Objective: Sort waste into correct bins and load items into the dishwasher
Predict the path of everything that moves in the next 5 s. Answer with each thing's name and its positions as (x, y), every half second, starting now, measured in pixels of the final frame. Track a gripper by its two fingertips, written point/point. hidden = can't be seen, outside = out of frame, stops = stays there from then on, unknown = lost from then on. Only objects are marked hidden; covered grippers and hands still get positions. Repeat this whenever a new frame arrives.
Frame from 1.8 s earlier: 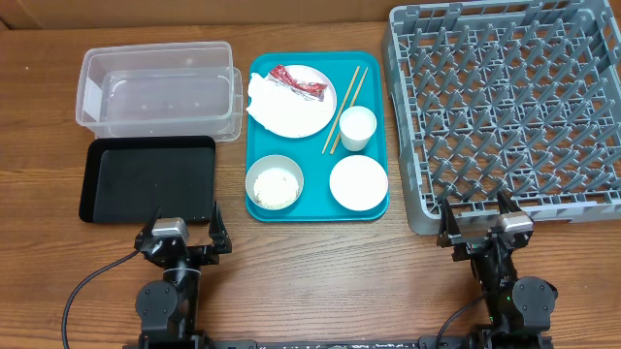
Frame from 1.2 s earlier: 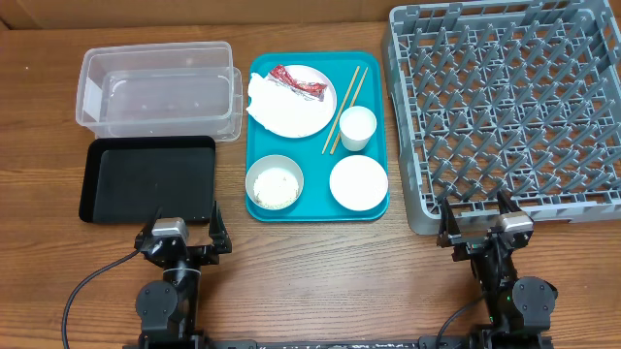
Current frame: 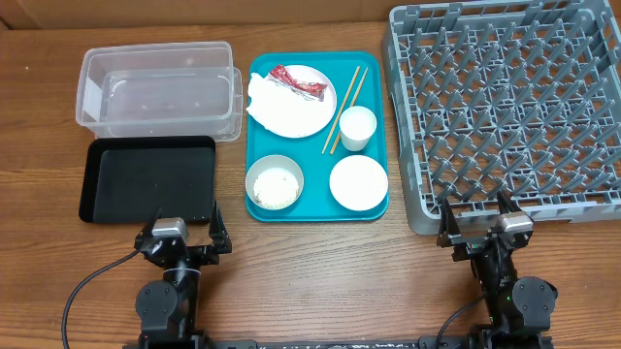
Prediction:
robot's left gripper: (164, 208)/(215, 205) (164, 208)/(215, 205) (162, 205)/(214, 202) (159, 197)/(213, 197) (160, 157)/(217, 162) (163, 115)/(220, 123) (166, 102)/(222, 109) (171, 77)/(228, 86) (223, 69)/(273, 79) (268, 85)/(315, 81) (267, 46)/(319, 39)
robot's right gripper: (446, 200)/(498, 191) (449, 199)/(502, 192) (455, 195)/(510, 190) (446, 197)/(501, 184) (457, 195)/(515, 180) (459, 162)/(517, 148) (451, 126)/(504, 119) (439, 106)/(487, 97) (434, 111)/(480, 102) (425, 118)/(467, 117) (424, 118)/(467, 117)

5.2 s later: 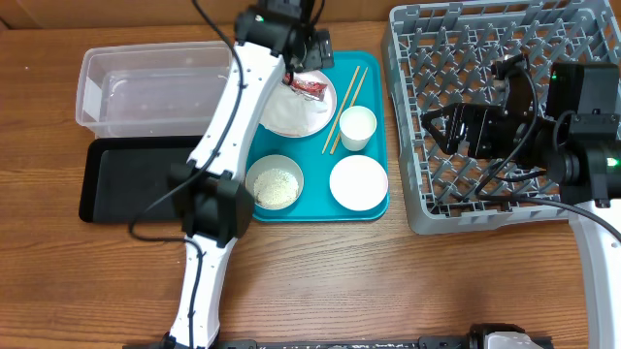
red foil wrapper: (300, 84) (300, 85) hidden hidden (295, 110) (275, 75) (241, 34) (201, 56) (170, 74) stops
crumpled white napkin: (284, 105) (285, 105) (288, 107) (290, 109) (289, 116) (264, 98) (225, 73) (192, 91) (165, 105) stops
robot's left gripper: (276, 69)/(322, 59) (280, 100)/(320, 86) (280, 103)/(318, 89) (283, 109)/(320, 96) (289, 117)/(301, 113) (299, 103)/(299, 103) (217, 55)/(217, 55) (161, 83)/(166, 79) (141, 83)/(181, 63) (139, 67)/(188, 54) (236, 144)/(274, 145)
robot's right gripper: (425, 121)/(468, 121) (428, 128)/(472, 129) (428, 129)/(473, 130) (428, 130)/(473, 132) (428, 130)/(473, 132) (429, 130)/(473, 132) (429, 126)/(474, 127) stops

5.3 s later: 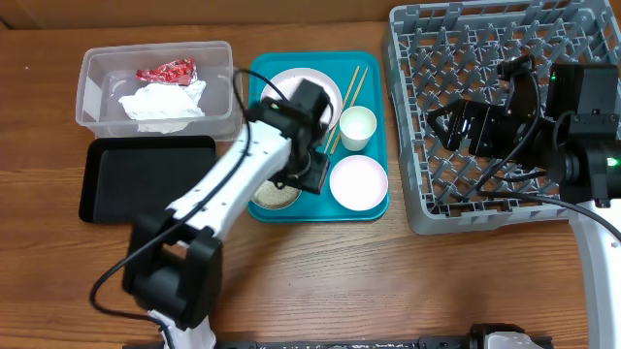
grey bowl: (275, 182) (274, 182) (273, 181) (273, 181) (274, 181) (271, 173) (230, 165) (196, 163) (182, 158) (170, 148) (163, 150)
white rice: (276, 187) (275, 187) (274, 186) (274, 186) (275, 186) (271, 179) (228, 172) (190, 177) (179, 185) stops
robot's left gripper: (291, 181)/(317, 188) (298, 192)/(307, 195) (296, 197)/(296, 198) (294, 194)/(303, 197) (301, 192)/(304, 192) (300, 191)/(300, 191) (249, 153)/(249, 153) (199, 154)/(199, 154) (180, 143)/(180, 143) (158, 140)/(158, 140) (150, 140)/(150, 140)

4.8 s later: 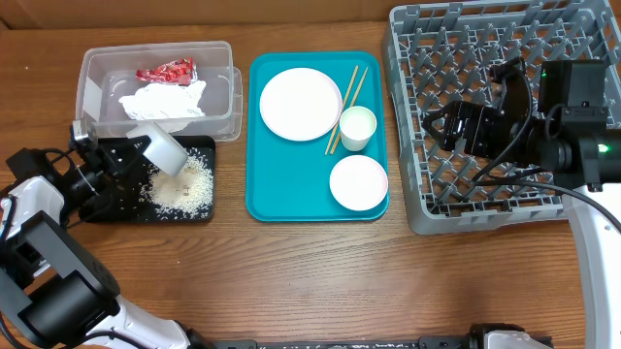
grey bowl: (161, 148) (188, 140) (246, 149) (277, 165) (283, 171) stops
robot's left gripper: (149, 139)/(149, 139) (174, 136)/(174, 136) (277, 136)/(277, 136) (307, 173)/(308, 173) (296, 182)/(316, 188) (317, 134)/(347, 153) (334, 163)/(351, 178) (332, 158)/(349, 169) (335, 119)/(358, 127) (330, 109)/(352, 112) (339, 124)/(349, 125)

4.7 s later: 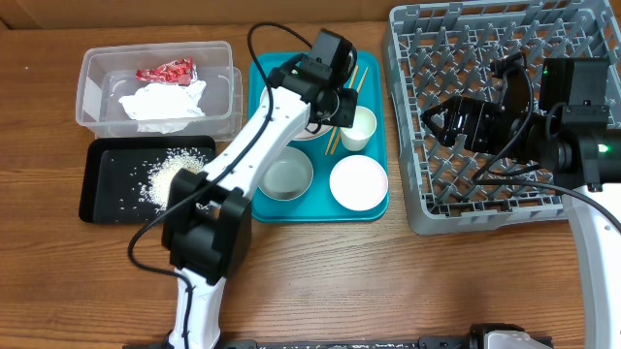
white cup: (357, 128) (357, 129) (353, 124) (351, 92) (348, 86) (347, 85) (348, 85) (348, 81) (426, 111) (431, 137) (437, 164)
robot's left gripper: (331, 111)/(352, 113) (340, 125)/(347, 126) (340, 128)/(340, 128) (334, 82)/(334, 81) (339, 86)/(339, 86) (341, 86)/(341, 86) (342, 86)/(342, 86) (342, 87)/(342, 86) (328, 104)/(336, 101) (296, 114)/(314, 114) (293, 115)/(311, 116)
robot's right gripper: (425, 118)/(467, 124) (425, 118)/(467, 124) (425, 117)/(468, 123) (394, 91)/(424, 93) (367, 93)/(379, 85) (343, 102)/(358, 93) (339, 97)/(356, 87) (348, 92)/(361, 85) (425, 115)/(449, 128) (454, 159)/(485, 173) (432, 180)/(463, 191)

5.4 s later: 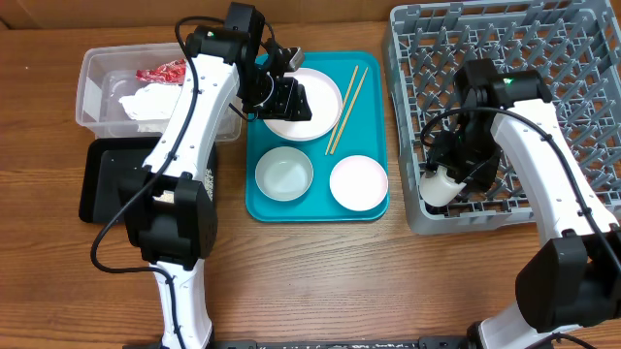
small pale pink bowl: (359, 182) (359, 182) (359, 182) (359, 182) (359, 182) (359, 182) (359, 182) (351, 182) (345, 182) stops
robot's left gripper: (293, 116)/(311, 116) (293, 116)/(311, 116) (292, 117)/(312, 117) (286, 103)/(308, 103) (179, 66)/(231, 57) stops
robot's right gripper: (432, 177)/(463, 188) (439, 169)/(471, 179) (433, 174)/(475, 188) (424, 134)/(465, 145) (359, 167)/(393, 161) (368, 186)/(400, 184) (371, 191)/(397, 189) (356, 201)/(381, 197) (358, 191)/(379, 187) (365, 186)/(372, 185) (364, 182)/(374, 180)

